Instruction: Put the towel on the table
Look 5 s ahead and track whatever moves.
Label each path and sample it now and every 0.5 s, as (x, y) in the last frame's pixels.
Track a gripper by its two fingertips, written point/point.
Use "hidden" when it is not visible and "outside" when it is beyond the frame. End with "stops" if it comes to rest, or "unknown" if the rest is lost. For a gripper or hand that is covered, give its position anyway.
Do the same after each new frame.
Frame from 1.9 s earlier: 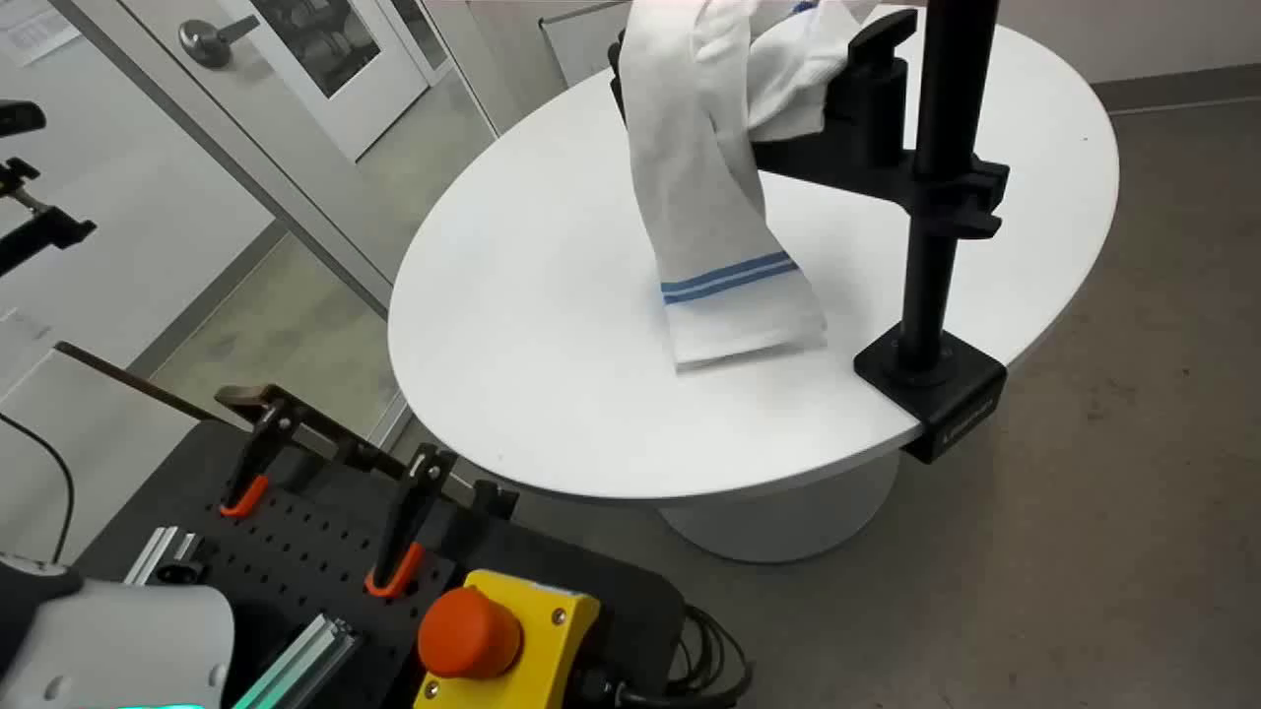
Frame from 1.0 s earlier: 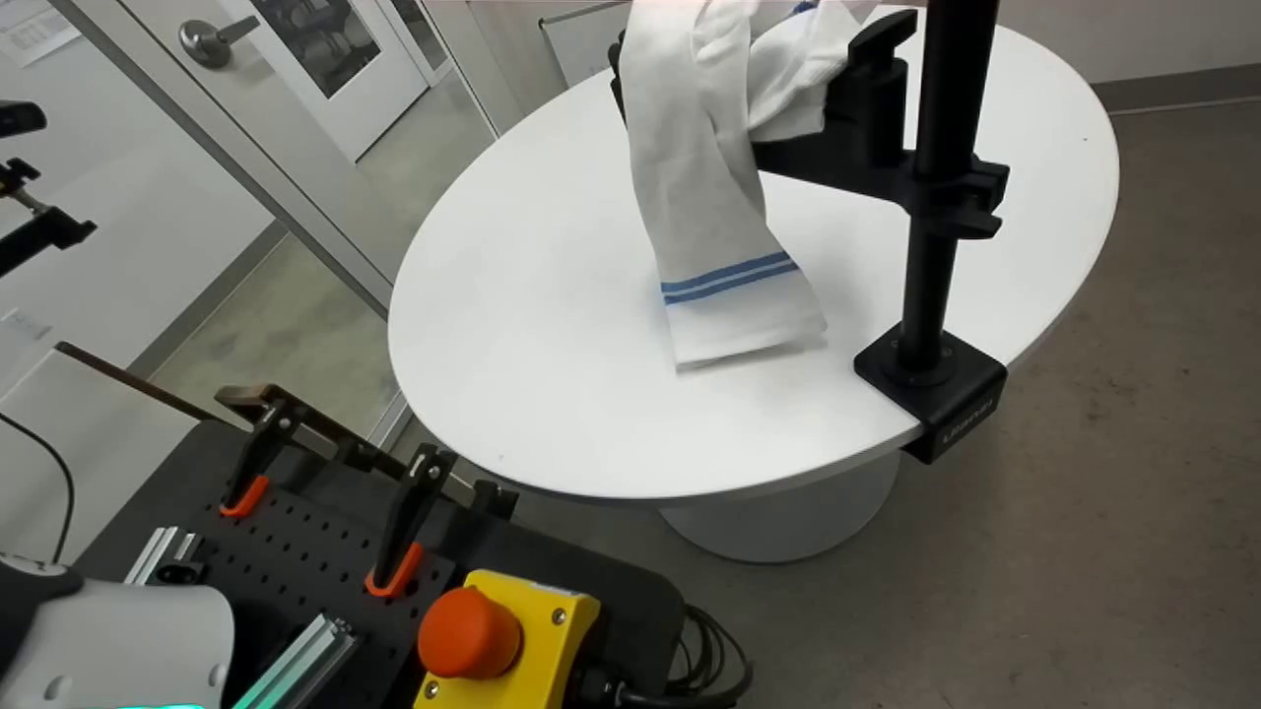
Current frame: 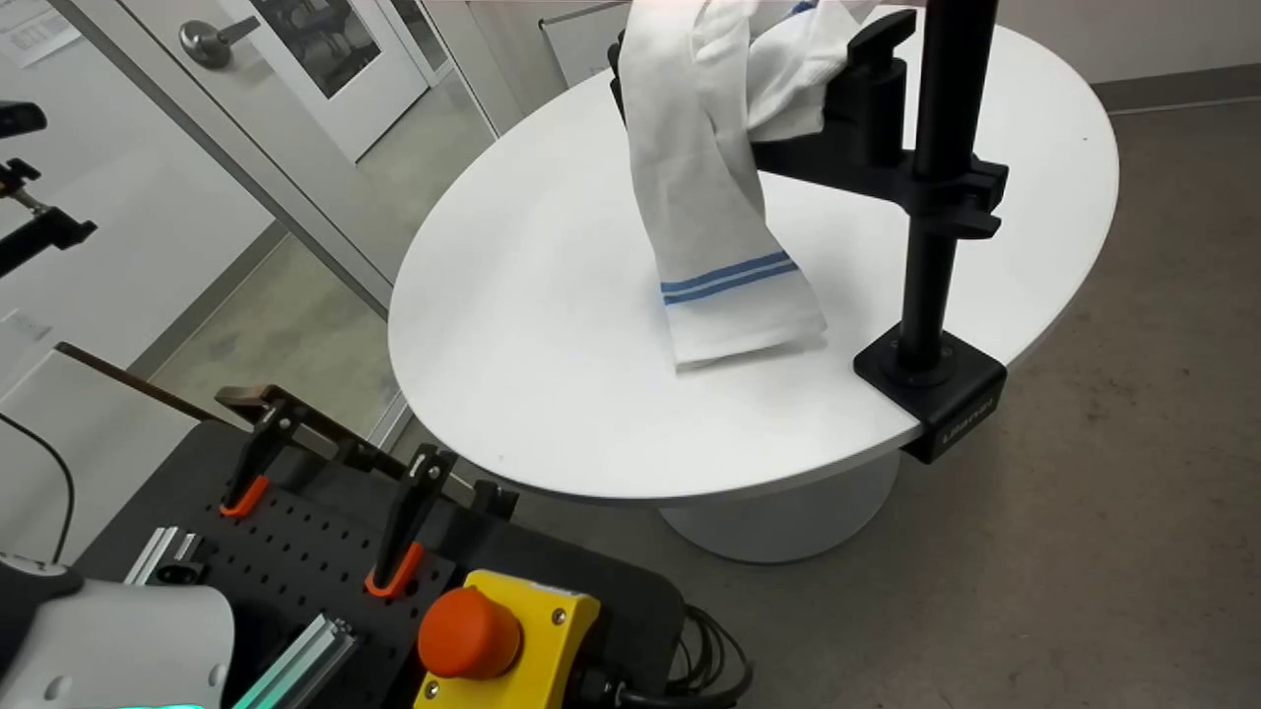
white towel with blue stripes: (729, 162) (729, 162) (729, 162) (729, 162) (729, 162) (729, 162) (729, 162) (729, 162) (731, 162) (733, 160) (705, 130)
black robot gripper: outside outside outside outside outside outside outside (607, 20)/(686, 0) (625, 21)/(667, 11) (640, 22)/(658, 16) outside

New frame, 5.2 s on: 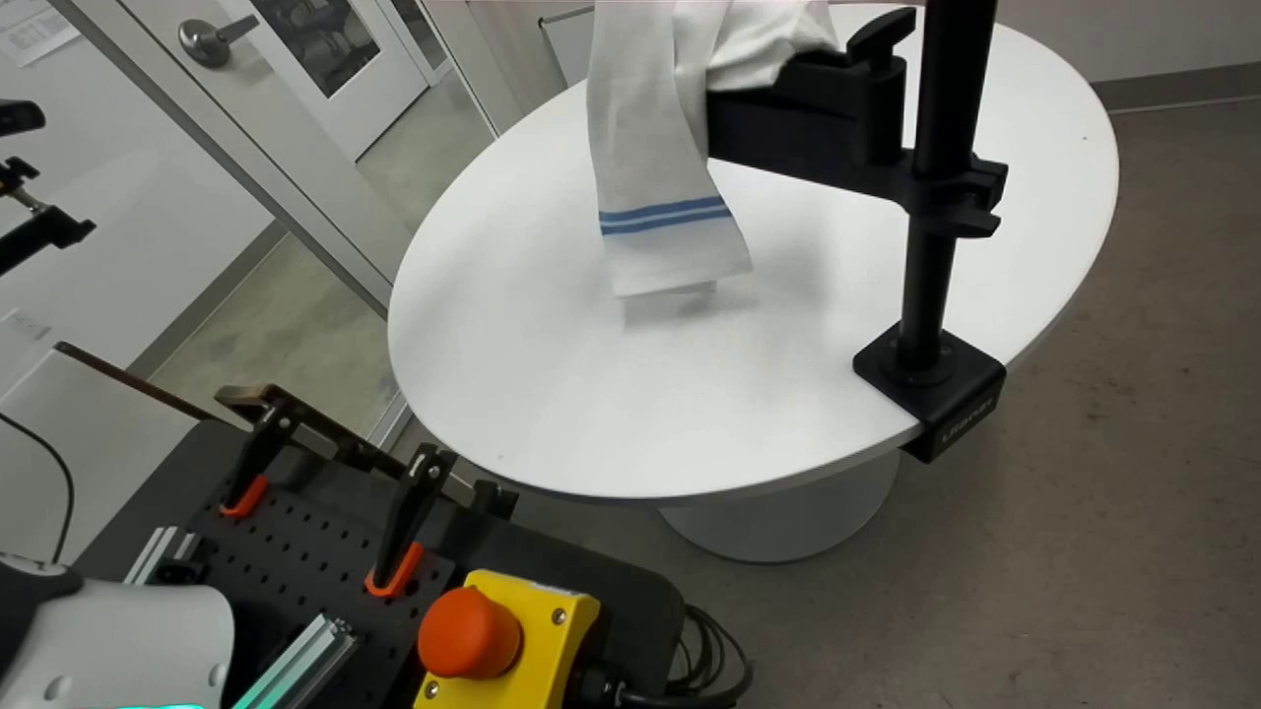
white towel with blue stripes: (682, 108) (549, 40) (434, 62) (320, 90) (218, 120) (197, 162) (226, 215) (328, 254) (393, 267) (437, 265) (474, 261)
black robot gripper: outside outside outside outside outside outside (28, 59)/(41, 55) (159, 116)/(173, 112) (275, 139)/(289, 135) (353, 133)/(366, 129) (418, 125)/(431, 121)

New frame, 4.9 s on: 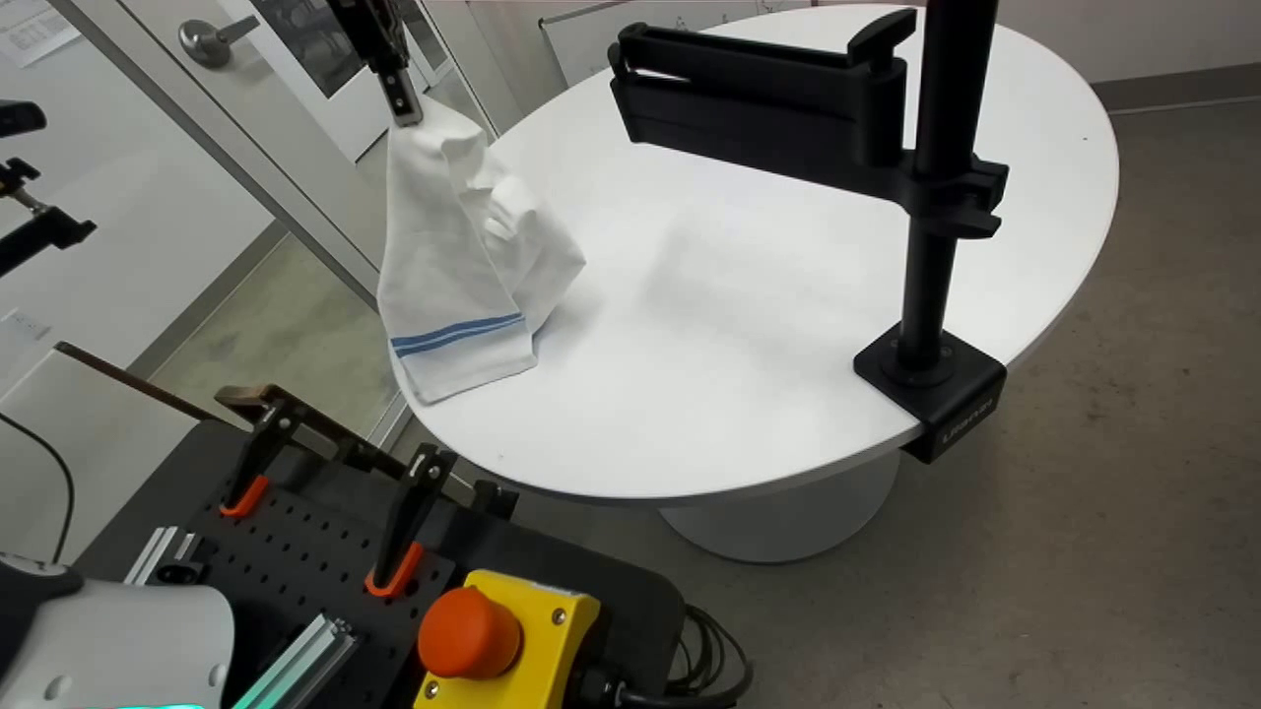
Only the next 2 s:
white towel with blue stripes: (467, 260) (499, 258) (544, 253) (562, 280) (562, 280)
black robot gripper: (404, 124)/(418, 120) (459, 124)/(473, 120) (515, 103)/(530, 100) (520, 82)/(546, 79) (477, 47)/(510, 39)

